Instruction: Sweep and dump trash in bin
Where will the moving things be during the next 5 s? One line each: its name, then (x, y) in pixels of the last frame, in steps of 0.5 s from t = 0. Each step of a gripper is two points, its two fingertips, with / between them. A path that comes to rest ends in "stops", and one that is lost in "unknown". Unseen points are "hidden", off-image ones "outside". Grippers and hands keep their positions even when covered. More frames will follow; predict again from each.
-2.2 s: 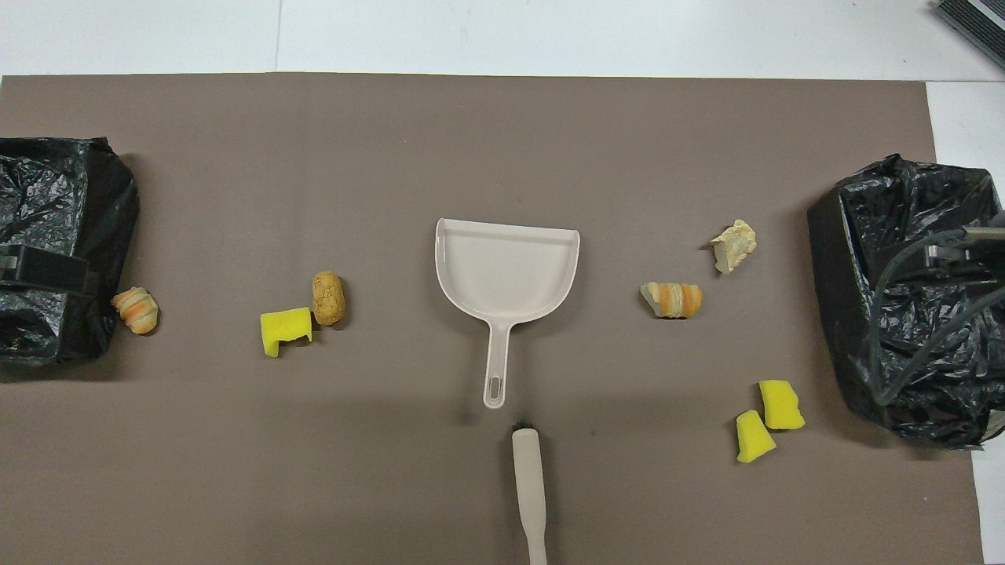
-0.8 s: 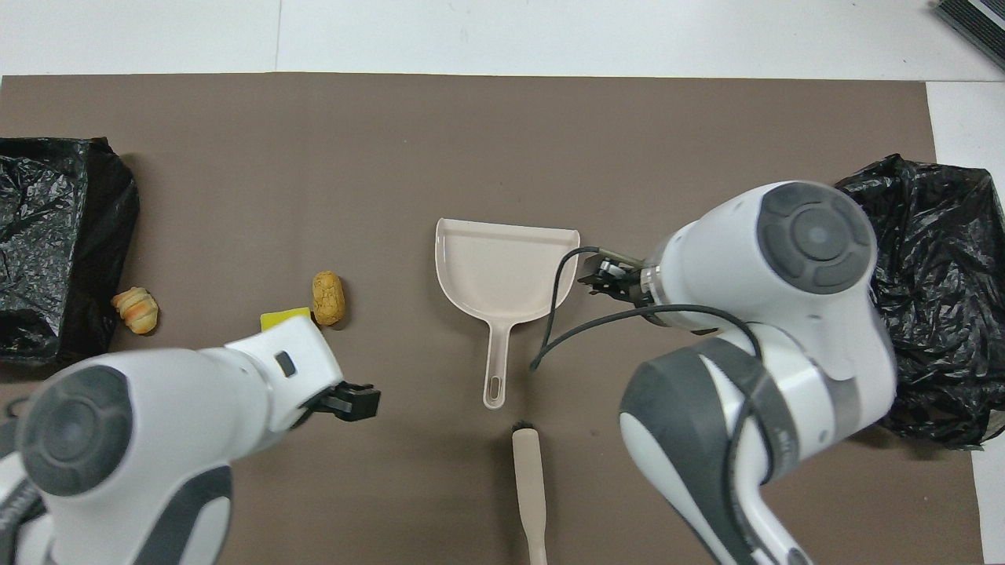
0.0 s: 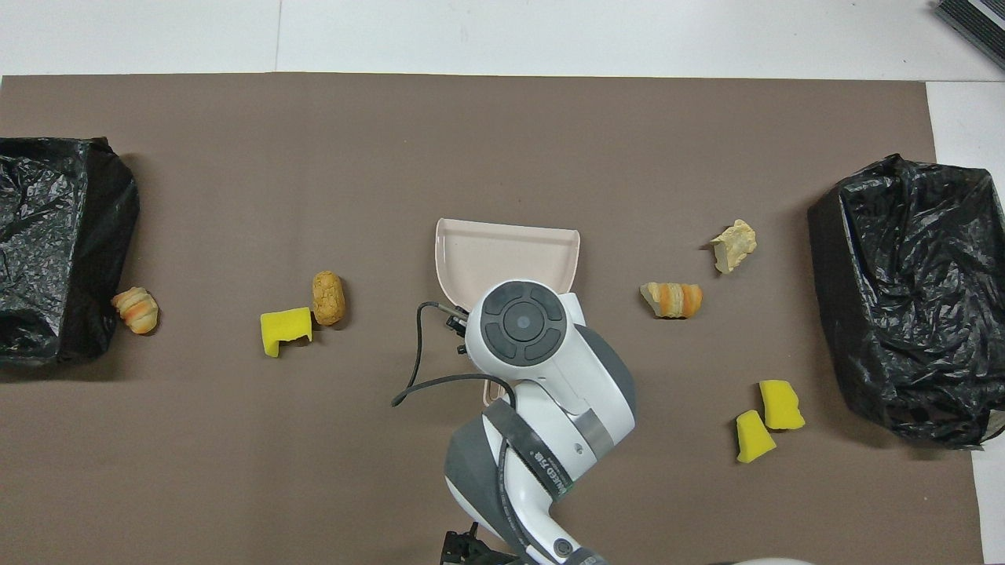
beige dustpan: (506, 289) (506, 289) (531, 293) (558, 298) (557, 299) (562, 300) (562, 301) (562, 301) (562, 288) (556, 266) (536, 293)
beige hand brush: hidden (532, 510) (532, 508) (533, 505) (537, 505) (540, 502) (540, 502) (537, 502) (483, 484) (374, 414) (236, 344)
robot's left gripper: (541, 539)/(478, 525) (552, 556)/(489, 543) (552, 558)/(510, 550) (546, 557)/(521, 552) (544, 557)/(527, 554) (547, 557)/(530, 555) (548, 557)/(531, 555) (545, 558)/(528, 556) (503, 542)/(485, 543) (391, 438)/(373, 445) (253, 373)/(234, 379)
robot's right gripper: (522, 362)/(470, 330) (514, 365)/(466, 339) (515, 358)/(496, 350) (556, 341)/(534, 336) (554, 354)/(533, 349) (560, 366)/(541, 361) (576, 372)/(531, 362) (564, 386)/(537, 380) (582, 376)/(560, 376) (626, 342)/(608, 353) (636, 340)/(624, 358)

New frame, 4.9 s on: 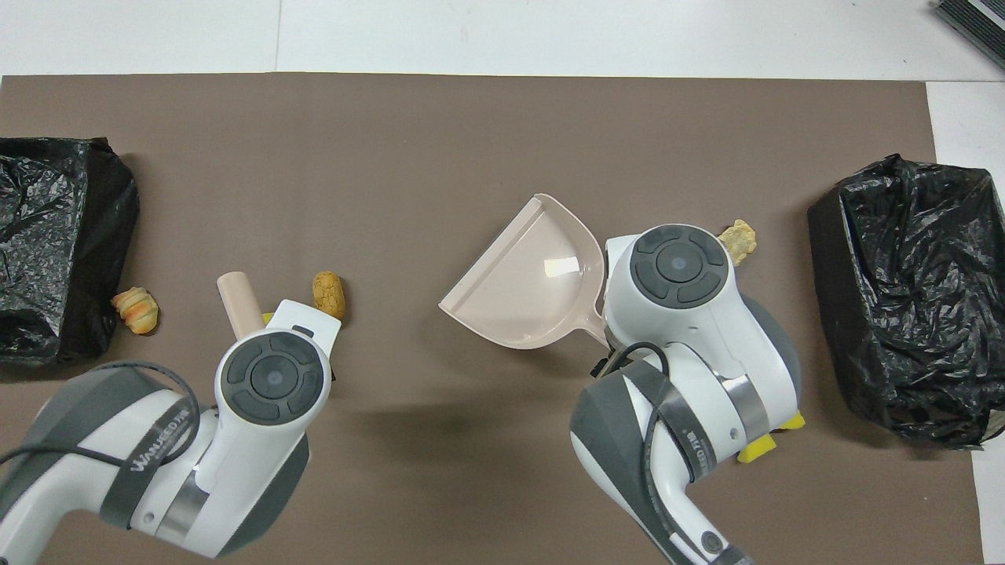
beige dustpan: (542, 282) (529, 311) (525, 325) (525, 325) (526, 329) (531, 339) (538, 344) (539, 344) (539, 344) (532, 337) (529, 315)
beige hand brush: (261, 355) (177, 325) (126, 315) (157, 326) (211, 333) (205, 334) (278, 337) (382, 352) (483, 385) (471, 375) (405, 350)
small striped croissant piece: (135, 309) hidden hidden (144, 311) hidden (240, 315) (313, 325) (405, 336) (519, 382) (525, 378) (514, 354)
notched yellow sponge piece: (286, 330) hidden (286, 330) (286, 330) (286, 330) (286, 330) (352, 339) (440, 352) hidden hidden (543, 311)
brown oval bread roll: (328, 297) (328, 297) (328, 297) (328, 297) (328, 297) (328, 297) (343, 294) (426, 298) (517, 298) (524, 293) (525, 273)
robot's left gripper: (285, 387)/(267, 395) (165, 357)/(143, 357) (114, 349)/(93, 348) (159, 358)/(139, 359) (219, 345)/(199, 349) (177, 352)/(158, 354) (282, 357)/(265, 359) (392, 372)/(377, 373) (498, 413)/(482, 413) (484, 394)/(468, 395) (403, 365)/(384, 368)
robot's right gripper: (632, 340)/(618, 357) (630, 349)/(622, 369) (630, 351)/(623, 371) (630, 351)/(623, 370) (630, 351)/(623, 370) (630, 349)/(625, 370) (639, 343)/(636, 364) (638, 343)/(636, 364) (638, 343)/(636, 364) (625, 339)/(622, 359) (609, 337)/(605, 356)

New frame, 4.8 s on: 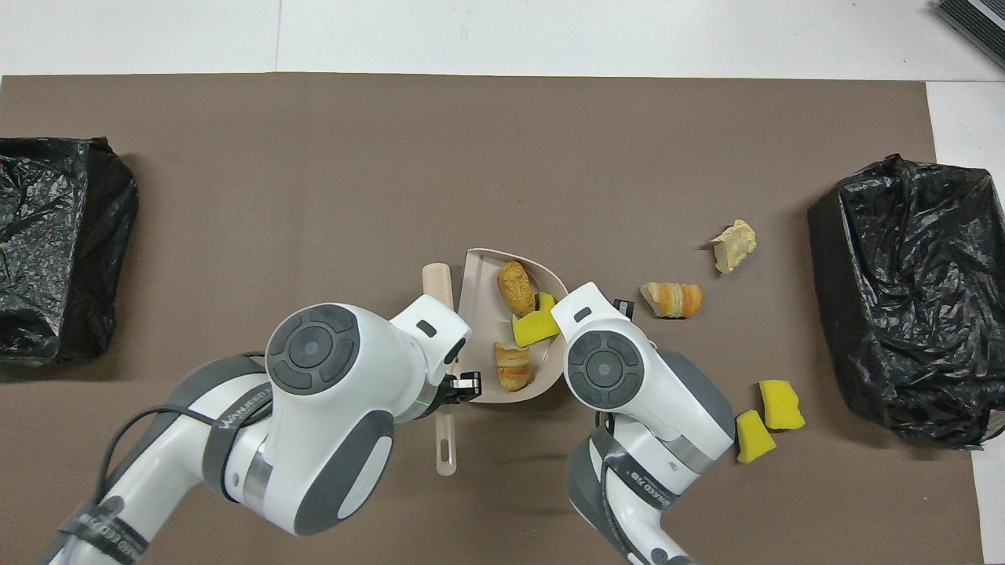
beige dustpan: (525, 328) (535, 298) (607, 229) (803, 188) (921, 222) (949, 222) (970, 219) (983, 221) (992, 241) (997, 259) (986, 267)
beige hand brush: (441, 366) (358, 329) (291, 309) (378, 350) (488, 434) (503, 456) (510, 470) (507, 471) (506, 471) (503, 472) (499, 477)
small striped croissant piece: (512, 366) (516, 338) (576, 262) (758, 196) (882, 221) (925, 235) (959, 246) (978, 258) (942, 284) (908, 307) (892, 312)
notched yellow sponge piece: (537, 322) (551, 297) (629, 242) (813, 207) (928, 241) (968, 236) (999, 229) (1003, 228) (961, 242) (920, 255) (892, 259)
brown oval bread roll: (515, 287) (538, 255) (636, 194) (850, 178) (976, 228) hidden hidden hidden hidden (883, 237) (868, 235)
robot's left gripper: (451, 388)/(433, 390) (366, 349)/(347, 354) (305, 333)/(287, 339) (389, 373)/(371, 376) (502, 456)/(485, 459) (525, 506)/(508, 509) (523, 502)/(507, 505) (522, 503)/(506, 505) (520, 502)/(503, 504) (518, 505)/(502, 507) (512, 511)/(496, 514)
robot's right gripper: (619, 332)/(616, 351) (620, 335)/(614, 355) (693, 314)/(677, 330) (828, 303)/(804, 305) (925, 338)/(900, 332) outside outside outside outside outside outside

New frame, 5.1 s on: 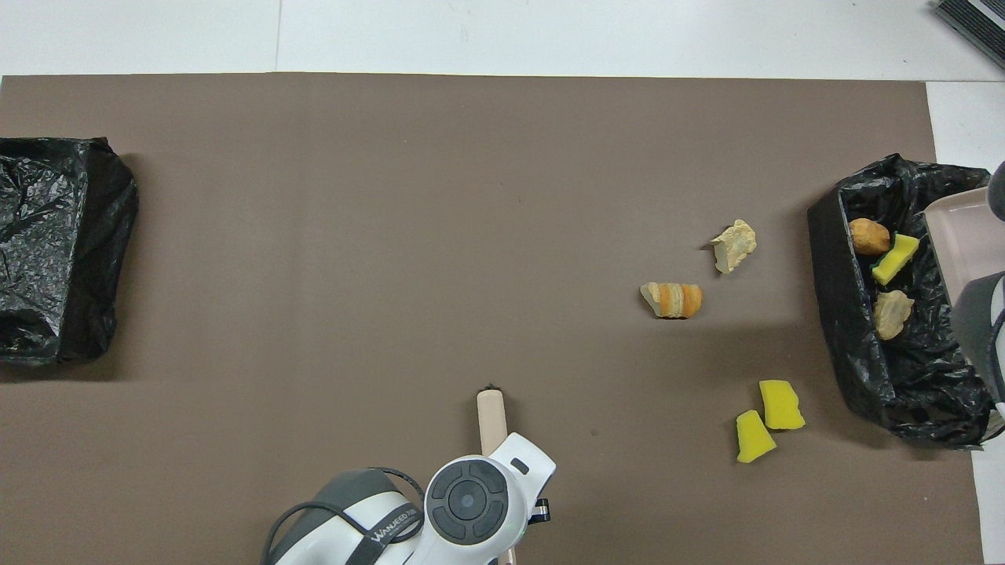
beige dustpan: (986, 267) (986, 267) (963, 247) (900, 190) (749, 190) (615, 232) (541, 259) (526, 254) (512, 248) stops
robot's left gripper: (512, 512)/(495, 514) (529, 499)/(473, 508) (520, 460)/(453, 475) (461, 398)/(393, 410) (388, 359)/(319, 363) (322, 349)/(254, 348) (296, 351)/(227, 349) (288, 349)/(219, 347) stops
robot's right gripper: outside outside outside outside (801, 286)/(778, 293) (628, 339)/(606, 338) (528, 360)/(508, 356) (511, 349)/(492, 344) (499, 334)/(474, 328) (522, 345)/(460, 333) (524, 450)/(460, 445)

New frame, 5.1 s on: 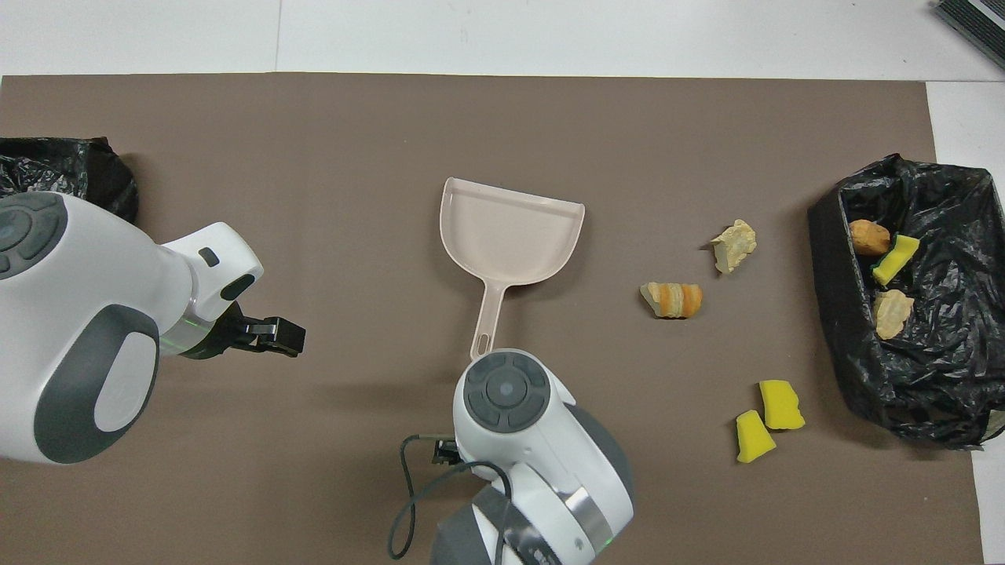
beige dustpan: (507, 253) (507, 253) (507, 253) (507, 253) (507, 253) (507, 253) (507, 253) (507, 253) (504, 251) (496, 256) (462, 273)
beige hand brush: hidden (502, 476) (510, 474) (557, 448) (666, 386) (802, 314) (852, 281) (849, 272) (848, 270) (843, 265) (824, 246)
robot's left gripper: (288, 343)/(219, 341) (288, 343)/(219, 341) (288, 343)/(219, 341) (313, 334)/(244, 331) (426, 321)/(362, 315) (489, 310)/(428, 305) (508, 320)/(454, 314) (503, 326)/(473, 323) (488, 330)/(468, 327) (442, 332)/(424, 322) (392, 337)/(376, 323)
robot's right gripper: (524, 464)/(461, 459) (544, 531)/(488, 531) (528, 541)/(510, 540) (540, 539)/(521, 540) (658, 472)/(636, 472) (855, 364)/(836, 372) (900, 324)/(881, 331) (884, 317)/(865, 322) (882, 309)/(864, 316) (880, 289)/(865, 300) (865, 285)/(848, 294)

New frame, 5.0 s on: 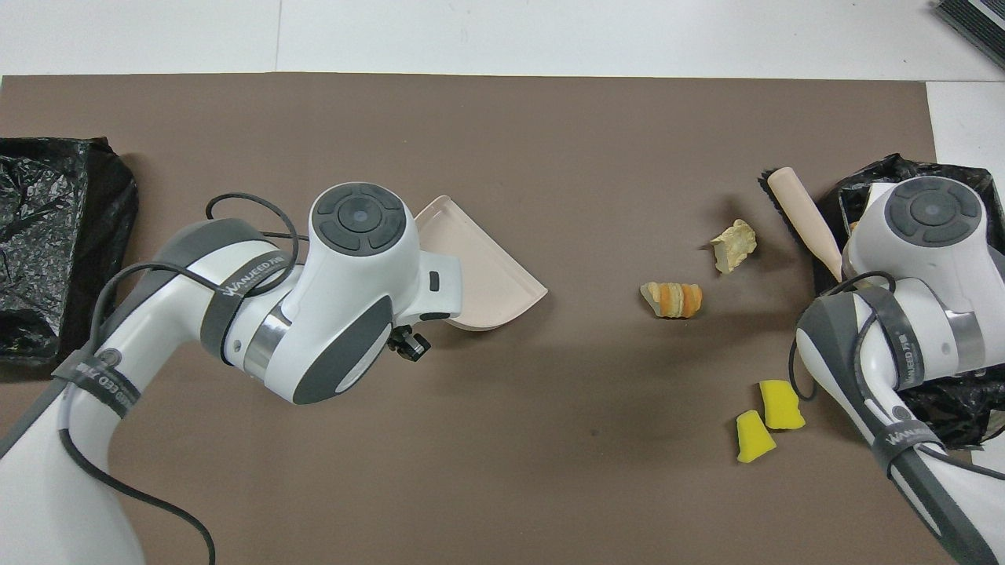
beige dustpan: (462, 273) (448, 284) (454, 286) (464, 294) (470, 304) (474, 309) (479, 317) (479, 317) (478, 317) (466, 318) (465, 319)
beige hand brush: (824, 246) (823, 246) (819, 247) (779, 270) (703, 314) (655, 338) (608, 355) (548, 362) (528, 354) (593, 357) (608, 363)
long striped croissant piece: (672, 298) (672, 298) (672, 298) (667, 305) (647, 326) (611, 352) (584, 369) hidden hidden (575, 366) (575, 366)
pale torn pastry piece: (733, 245) (733, 245) (733, 245) (713, 259) (664, 288) (621, 308) (579, 319) (534, 316) (526, 315) stops
robot's left gripper: (392, 337)/(376, 323) (360, 332)/(348, 314) (351, 313)/(346, 293) (369, 329)/(364, 309) (371, 328)/(366, 309) (374, 339)/(369, 319) (384, 348)/(378, 329) (383, 346)/(378, 327) (381, 347)/(376, 328) (368, 350)/(364, 330) (362, 363)/(358, 343)
robot's right gripper: (865, 285)/(848, 294) (867, 284)/(850, 294) (864, 285)/(848, 295) (793, 331)/(778, 339) (729, 355)/(714, 362) (668, 392)/(651, 394) (613, 415)/(597, 414) (552, 420)/(535, 417) (517, 410)/(499, 406) (611, 427)/(592, 425) (652, 492)/(634, 492)

